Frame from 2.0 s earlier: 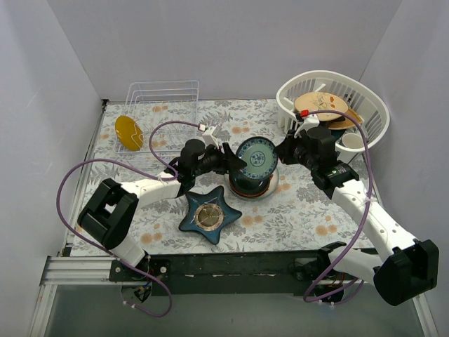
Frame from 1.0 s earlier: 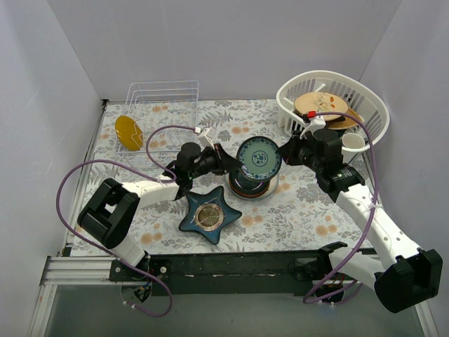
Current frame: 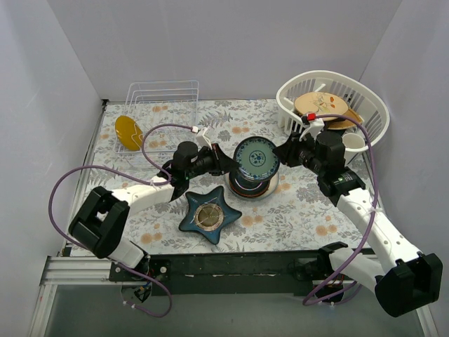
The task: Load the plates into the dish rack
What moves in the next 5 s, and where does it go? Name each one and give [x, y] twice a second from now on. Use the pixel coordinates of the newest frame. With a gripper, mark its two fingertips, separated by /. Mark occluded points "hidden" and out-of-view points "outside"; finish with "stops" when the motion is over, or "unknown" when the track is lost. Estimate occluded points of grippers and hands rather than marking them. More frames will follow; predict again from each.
green plate with blue pattern: [256, 158] [255, 157] [253, 157] [256, 161] [262, 155] [247, 146] [245, 143] [249, 142] [245, 142] [241, 140] [240, 139]
robot's left gripper: [239, 164]/[240, 164] [236, 158]/[237, 159] [233, 157]/[236, 157] [232, 148]/[243, 149] [232, 118]/[249, 116] [229, 125]/[248, 120] [225, 123]/[244, 116] [228, 128]/[242, 115] [229, 128]/[238, 111] [226, 129]/[233, 111] [224, 138]/[230, 119]
robot's right gripper: [273, 149]/[276, 149] [268, 154]/[271, 153] [269, 155]/[269, 155] [272, 159]/[272, 159] [280, 150]/[280, 150] [259, 135]/[259, 135] [257, 145]/[257, 145] [266, 144]/[266, 144] [254, 145]/[254, 145] [251, 144]/[251, 144] [250, 141]/[250, 141]

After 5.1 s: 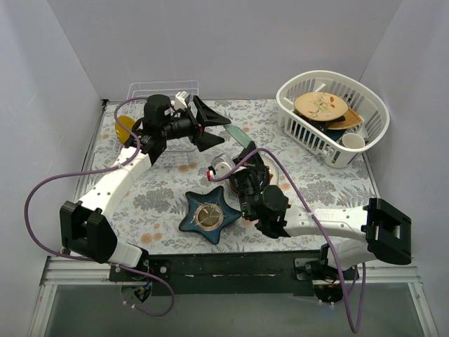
green plate with blue pattern: [240, 138] [233, 141] [230, 140] [229, 143] [229, 147] stops
robot's left gripper: [224, 139]/[230, 121] [226, 138]/[231, 121] [228, 135]/[230, 127] [227, 136]/[229, 129] [226, 140]/[227, 133] [225, 138]/[227, 132] [225, 140]/[227, 134] stops
robot's right gripper: [250, 141]/[250, 141] [244, 146]/[244, 146] [242, 149]/[242, 149] [239, 151]/[239, 151] [235, 155]/[235, 155] [232, 156]/[232, 156] [230, 159]/[230, 159] [228, 161]/[229, 160] [220, 172]/[224, 166] stops

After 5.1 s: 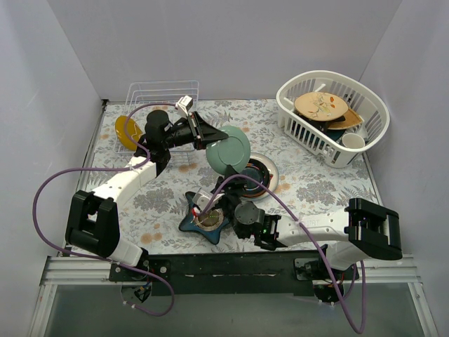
green plate with blue pattern: [228, 150] [229, 150] [231, 150] [229, 144] [204, 125] [157, 117] [137, 124] [124, 126] [123, 122] [129, 127] [135, 131]
robot's left gripper: [228, 137]/[229, 135] [228, 135]/[229, 134] [230, 135]/[230, 133] [232, 134]/[233, 132] [200, 104]/[201, 102] [147, 106]/[149, 105] [124, 113]/[125, 111] [123, 117]/[124, 116] [121, 113]/[123, 112] [128, 114]/[130, 113] [135, 123]/[137, 122]
robot's right gripper: [220, 176]/[227, 165] [218, 179]/[229, 163] [221, 178]/[238, 160] [232, 182]/[252, 162] [237, 183]/[259, 163] [237, 185]/[259, 166] [235, 189]/[256, 169] [232, 193]/[251, 173] [233, 189]/[252, 170] [235, 188]/[254, 170] [236, 188]/[256, 170]

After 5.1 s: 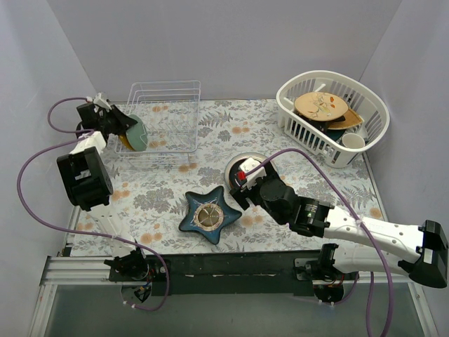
robot's left gripper: [135, 123]/[136, 122] [127, 122]/[138, 115] [114, 106]/[128, 98] [157, 128]/[171, 121] [191, 147]/[207, 144] [204, 167]/[221, 165] [208, 165]/[224, 163] [211, 166]/[227, 164] [211, 166]/[227, 164] [211, 167]/[228, 165] [215, 167]/[231, 165]
robot's right gripper: [236, 188]/[256, 170] [235, 188]/[255, 171] [236, 187]/[257, 169] [249, 179]/[272, 168] [247, 170]/[268, 164] [249, 171]/[265, 168] [254, 173]/[268, 172] [259, 175]/[273, 174] [263, 175]/[277, 175] [266, 180]/[279, 180] [266, 180]/[279, 180]

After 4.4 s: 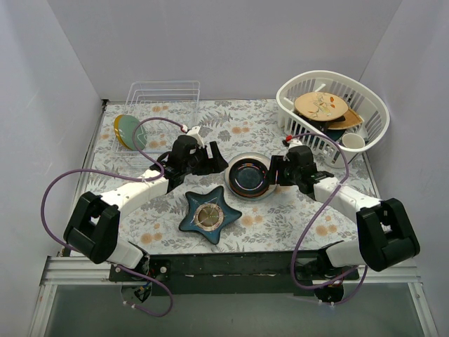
robot's left gripper: [211, 166]/[228, 164] [213, 166]/[229, 164] [219, 171]/[235, 169] [226, 175]/[236, 174] [229, 178]/[236, 177] stops

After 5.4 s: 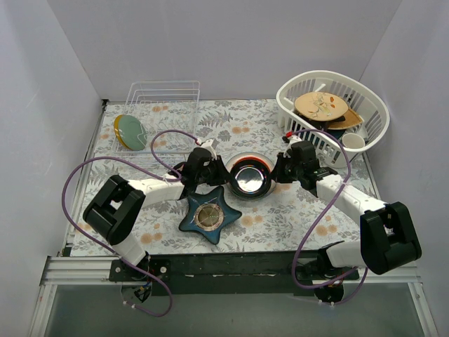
glossy black plate: [250, 179] [250, 180] [248, 182] [247, 181] [246, 180] [247, 176] [248, 167] [237, 147] [241, 150] [244, 153] [254, 148]
robot's left gripper: [231, 178]/[233, 178] [230, 178]/[233, 178] [228, 180]/[237, 179] [229, 181]/[234, 180] [231, 179]/[232, 179] [230, 179]/[231, 179] [230, 169]/[231, 168] [218, 148]/[220, 148] [224, 152]/[225, 151] [222, 153]/[229, 152] [219, 145]/[231, 142]
robot's right gripper: [270, 176]/[270, 176] [270, 176]/[270, 176] [269, 176]/[269, 176] [266, 174]/[266, 174] [267, 174]/[267, 174] [260, 172]/[266, 172] [261, 170]/[270, 169] [256, 155]/[266, 152] [253, 152]/[258, 150] [256, 153]/[256, 153] [268, 147]/[268, 147]

